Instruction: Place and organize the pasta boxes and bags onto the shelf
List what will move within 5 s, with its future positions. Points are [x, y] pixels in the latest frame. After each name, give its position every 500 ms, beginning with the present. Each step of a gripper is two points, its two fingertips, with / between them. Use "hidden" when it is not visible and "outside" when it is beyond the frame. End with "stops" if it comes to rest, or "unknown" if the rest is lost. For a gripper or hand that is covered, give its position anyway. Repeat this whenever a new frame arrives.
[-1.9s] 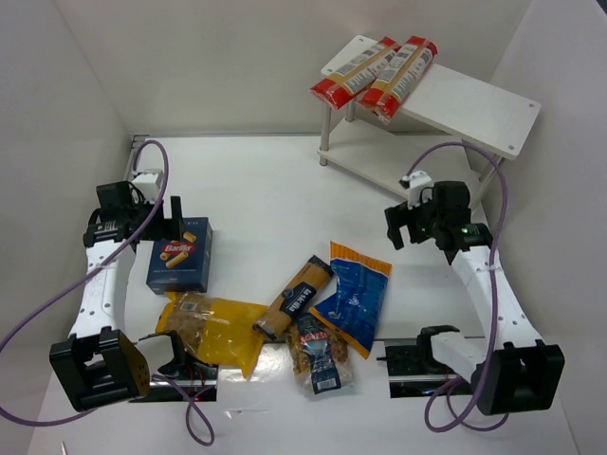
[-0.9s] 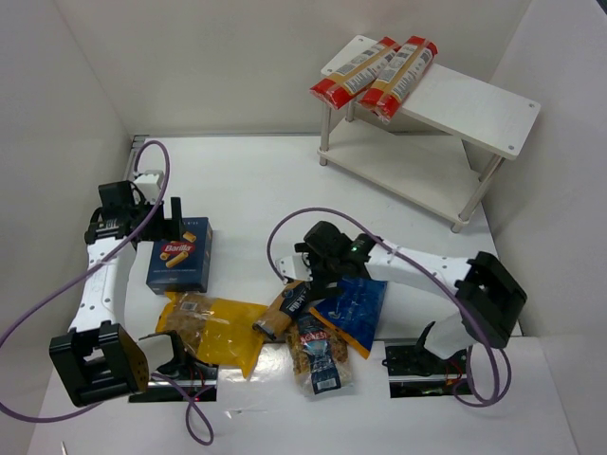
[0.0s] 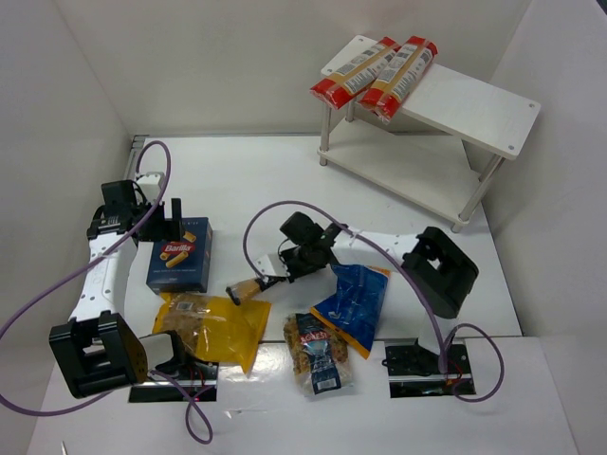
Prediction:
spaghetti bag with dark blue label: [275, 279] [287, 232] [296, 233] [289, 244] [264, 229] [263, 229] [261, 230] [261, 230] [261, 230] [258, 232] [276, 222]
robot's right gripper: [292, 272]/[290, 269] [305, 226]/[307, 218] [304, 232]/[305, 225] [301, 253]/[302, 248] [273, 234]/[275, 229] [279, 241]/[290, 216] [294, 249]/[299, 226] [282, 251]/[288, 227] [273, 250]/[281, 226] [267, 242]/[269, 236] [281, 239]/[286, 230]

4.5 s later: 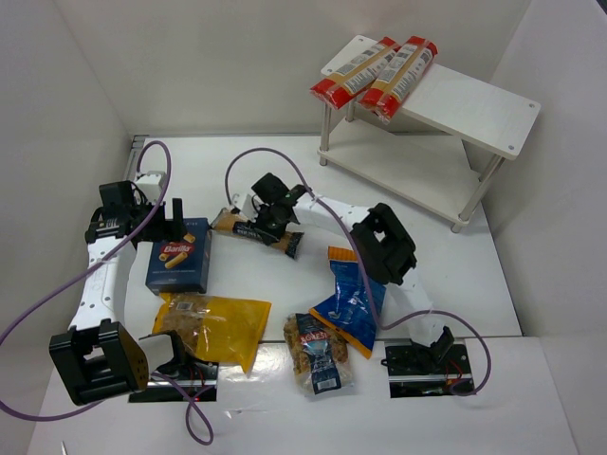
spaghetti bag with dark blue label: [257, 232] [276, 222] [287, 214] [292, 181] [304, 149] [341, 116] [403, 79] [433, 80] [445, 86] [439, 91] [433, 89]
robot's right gripper: [268, 243]/[269, 238] [280, 242]/[285, 232] [291, 221]/[298, 211] [289, 193]/[297, 182] [307, 161]/[318, 149] [338, 127]/[354, 117] [402, 87]/[422, 83] [444, 79]/[464, 80] [444, 89]/[459, 93] [439, 88]/[452, 93] [431, 86]/[444, 92]

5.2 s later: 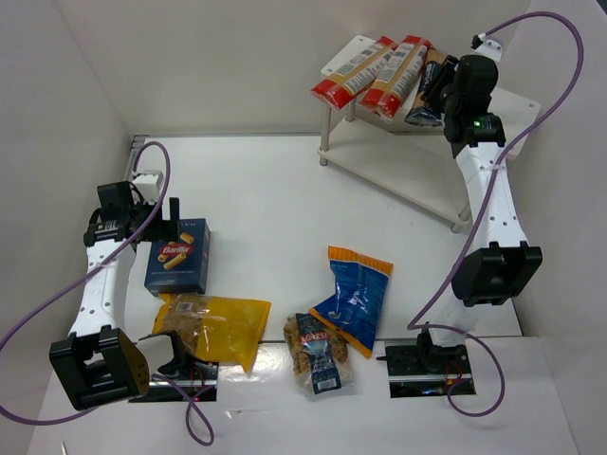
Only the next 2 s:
robot's right gripper: [427, 85]/[440, 91] [420, 85]/[432, 89] [416, 88]/[436, 95] [417, 83]/[453, 88] [346, 203]/[368, 181]

